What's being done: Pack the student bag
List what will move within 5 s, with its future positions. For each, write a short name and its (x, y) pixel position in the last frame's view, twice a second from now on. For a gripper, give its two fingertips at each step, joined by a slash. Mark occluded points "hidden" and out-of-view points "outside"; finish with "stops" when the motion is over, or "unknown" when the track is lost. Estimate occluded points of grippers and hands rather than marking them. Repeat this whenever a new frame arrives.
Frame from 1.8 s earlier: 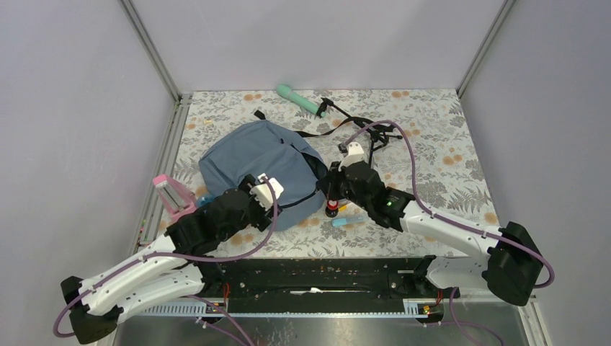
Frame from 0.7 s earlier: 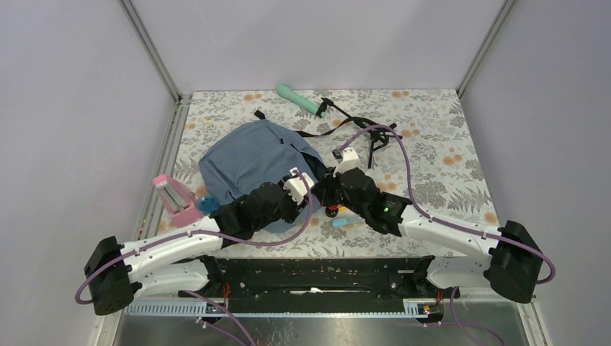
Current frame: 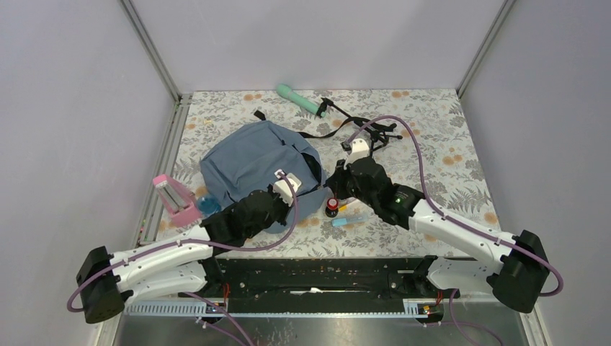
blue-grey backpack: (263, 172) (263, 174) (261, 177) (260, 180) (261, 181) stops
robot's left gripper: (296, 198)/(296, 198) (288, 199)/(288, 200) (275, 204)/(275, 204) (249, 186)/(271, 195) (288, 180)/(312, 196) (297, 191)/(320, 208) (310, 201)/(310, 202) (310, 208)/(310, 208) (306, 210)/(306, 210) (302, 210)/(303, 210) (299, 212)/(300, 212)
robot's right gripper: (328, 180)/(328, 180) (328, 173)/(328, 173) (322, 170)/(322, 170) (318, 173)/(318, 173) (318, 184)/(318, 184) (320, 184)/(320, 184) (322, 183)/(322, 183) (324, 180)/(324, 180) (324, 178)/(324, 178) (320, 172)/(320, 172) (316, 171)/(316, 171)

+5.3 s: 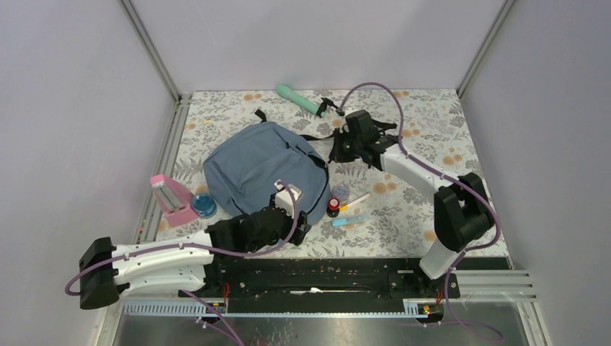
robot's left gripper: (294, 214)/(310, 225) (308, 192)/(332, 201) (322, 184)/(335, 189) (315, 195)/(315, 195) (308, 209)/(308, 209) (309, 216)/(309, 216) (307, 217)/(307, 217) (291, 193)/(317, 206) (243, 169)/(271, 171) (224, 170)/(251, 167) (226, 175)/(252, 171)
robot's right gripper: (329, 157)/(329, 157) (328, 164)/(328, 164) (328, 166)/(328, 166) (325, 167)/(325, 167) (318, 169)/(318, 169) (316, 161)/(316, 161) (311, 159)/(311, 159) (303, 149)/(320, 144) (299, 144)/(317, 140) (289, 154)/(300, 153) (289, 157)/(298, 157)

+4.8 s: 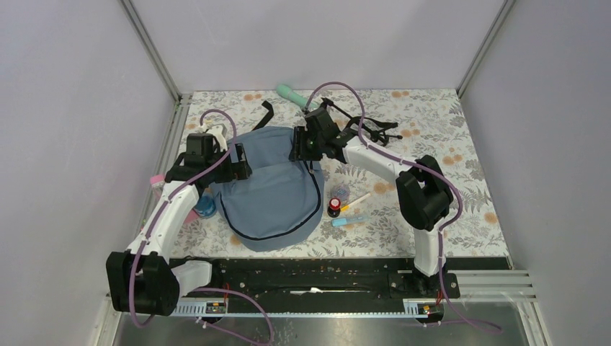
robot's left gripper: (225, 174)/(251, 171) (227, 175)/(252, 172) (227, 175)/(252, 172) (229, 176)/(254, 172) (233, 177)/(255, 175) (240, 178)/(247, 178) (246, 179)/(246, 179) (248, 178)/(249, 178) (231, 173)/(253, 169) (235, 192)/(247, 187) (238, 191)/(238, 191)
robot's right gripper: (290, 158)/(299, 158) (288, 157)/(298, 158) (290, 158)/(291, 159) (293, 154)/(293, 154) (292, 155)/(292, 155) (282, 156)/(282, 156) (271, 158)/(271, 158) (266, 163)/(266, 163) stops

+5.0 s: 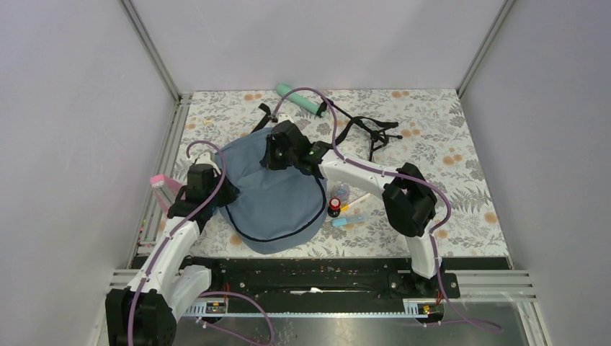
blue-grey backpack: (270, 189) (271, 189) (271, 189) (271, 189) (270, 189) (269, 189) (269, 189) (269, 188) (281, 178) (290, 170) (291, 170)
small black bottle with red cap: (334, 207) (335, 207) (335, 207) (335, 207) (335, 207) (335, 207) (335, 207) (335, 207) (335, 207) (364, 203) (367, 203)
white and yellow pen: (355, 202) (355, 202) (355, 202) (355, 202) (355, 202) (355, 202) hidden (355, 202) (355, 202) (373, 194) (375, 193)
small clear round container: (341, 193) (341, 193) (341, 193) (341, 193) (341, 193) (341, 193) hidden hidden (341, 193) (351, 171) (352, 169)
robot's left gripper: (237, 191)/(238, 190) (242, 189)/(242, 189) (245, 185)/(246, 185) (238, 189)/(254, 185) (232, 178)/(256, 178) (233, 166)/(258, 166) (231, 179)/(256, 182) (239, 185)/(248, 186) (260, 182)/(260, 182) (287, 174)/(288, 175) (268, 154)/(291, 160)
robot's right gripper: (262, 164)/(262, 164) (257, 166)/(257, 166) (249, 170)/(249, 170) (242, 174)/(247, 172) (250, 157)/(265, 152) (304, 176)/(322, 173) (316, 200)/(330, 200) (307, 207)/(307, 207) (316, 159)/(316, 159) (322, 134)/(322, 134) (313, 131)/(335, 126)

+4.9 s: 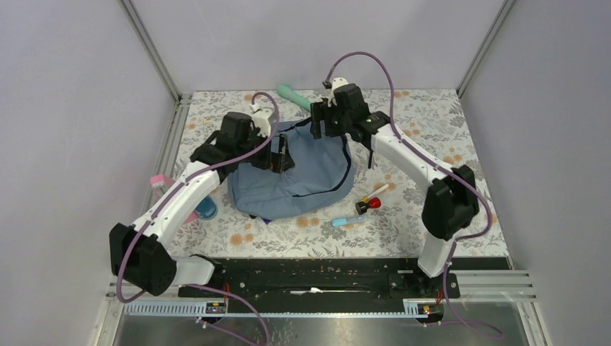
blue-grey backpack: (291, 170) (291, 169) (291, 166) (293, 159) stops
robot's left gripper: (272, 158)/(294, 164) (259, 154)/(283, 159) (255, 158)/(280, 163) (256, 146)/(280, 150) (274, 148)/(287, 153) (282, 144)/(289, 147) (287, 148)/(287, 148) (287, 151)/(287, 151) (289, 156)/(289, 157) (297, 166)/(297, 166) (302, 174)/(303, 174)
robot's right gripper: (311, 131)/(332, 126) (333, 160)/(356, 160) (334, 173)/(338, 174) (341, 140)/(341, 140) stops

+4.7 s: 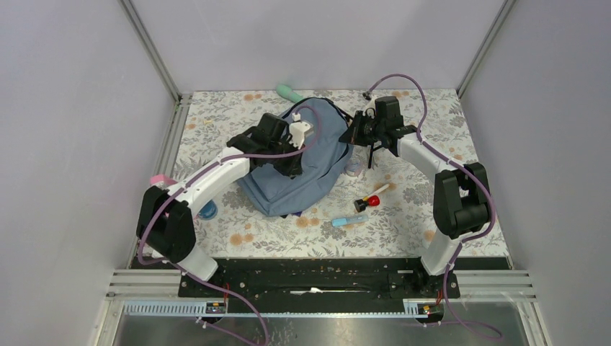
robot's left gripper: (302, 173)/(302, 173) (296, 166)/(313, 179) (267, 145)/(290, 151) (248, 146)/(270, 143) (247, 146)/(269, 144) (263, 156)/(285, 153) (265, 147)/(288, 141) (267, 144)/(284, 142) (272, 146)/(273, 146) stops
robot's right gripper: (341, 139)/(341, 139) (334, 135)/(349, 138) (340, 133)/(360, 132) (290, 156)/(309, 145) (297, 153)/(302, 150) (300, 153)/(300, 153) (297, 156)/(297, 156) (297, 156)/(297, 156) (301, 156)/(301, 156) (299, 159)/(311, 157) (316, 155)/(338, 152)

